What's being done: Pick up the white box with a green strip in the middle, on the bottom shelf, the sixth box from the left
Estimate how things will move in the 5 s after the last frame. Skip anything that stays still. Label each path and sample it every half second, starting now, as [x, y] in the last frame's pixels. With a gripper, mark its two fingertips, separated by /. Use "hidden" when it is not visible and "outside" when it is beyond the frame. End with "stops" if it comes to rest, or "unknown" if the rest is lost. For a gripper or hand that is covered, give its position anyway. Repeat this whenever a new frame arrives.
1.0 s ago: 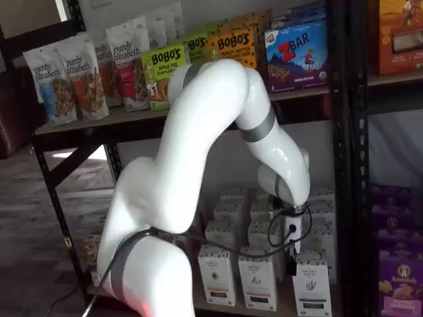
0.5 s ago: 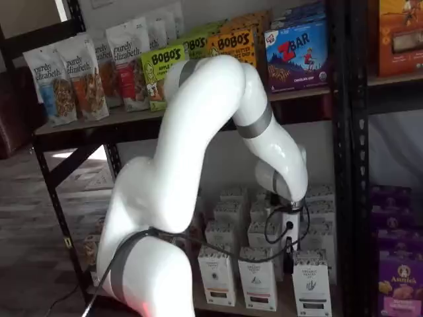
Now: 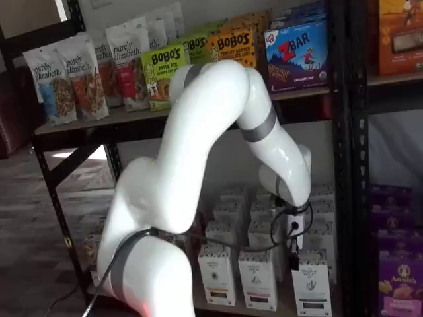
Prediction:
white box with green strip: [311, 285] [311, 285] [311, 285] [311, 285] [311, 285] [311, 285] [311, 285] [311, 286] [308, 287] [301, 290] [294, 293]
gripper: [294, 266]/[295, 243] [298, 265]/[299, 242] [303, 265]/[303, 243] [305, 266]/[306, 244] [308, 268]/[308, 248] [309, 270]/[309, 250] [310, 271]/[310, 253] [310, 270]/[310, 255] [309, 270]/[309, 257] [302, 274]/[303, 261] [295, 278]/[296, 264]

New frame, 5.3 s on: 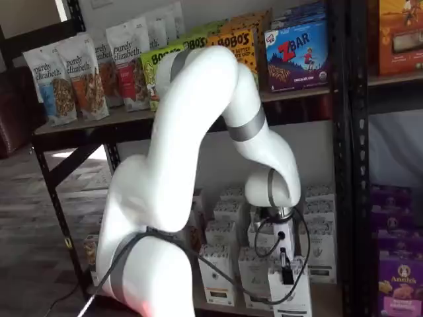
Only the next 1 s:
white box with green strip: [290, 295] [278, 294] [265, 294]
gripper: [289, 278]/[290, 264] [276, 283]/[277, 267] [265, 278]/[267, 261]

